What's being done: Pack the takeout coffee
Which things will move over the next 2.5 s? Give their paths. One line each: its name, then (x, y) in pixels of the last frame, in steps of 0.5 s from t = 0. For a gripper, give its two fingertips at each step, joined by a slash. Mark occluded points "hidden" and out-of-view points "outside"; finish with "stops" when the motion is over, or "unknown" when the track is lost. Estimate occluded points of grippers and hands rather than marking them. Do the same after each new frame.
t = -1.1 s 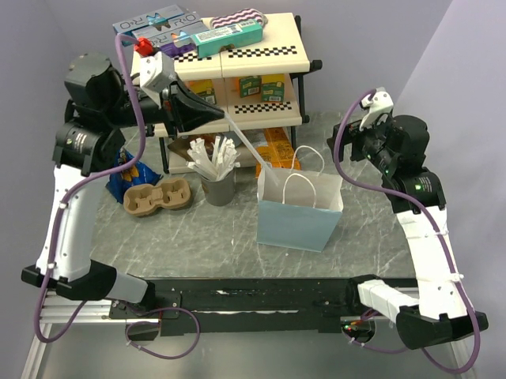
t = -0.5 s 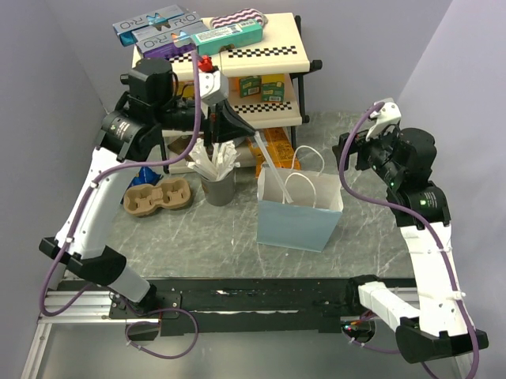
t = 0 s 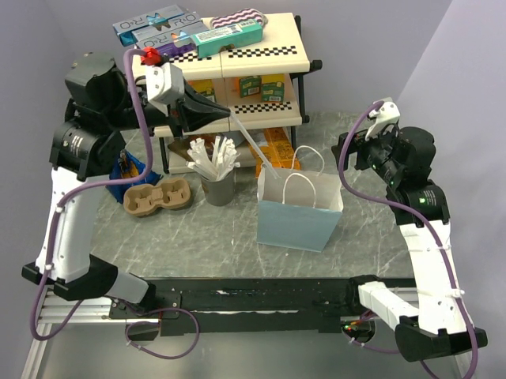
white wrapped straw: (255, 145) (256, 153) (264, 174) (267, 187) hidden hidden
robot's left gripper: (230, 112)/(230, 112) (240, 123)/(240, 123) (263, 153)/(263, 153) (263, 162)/(263, 162) (267, 157)/(268, 179) (225, 108)/(241, 139)

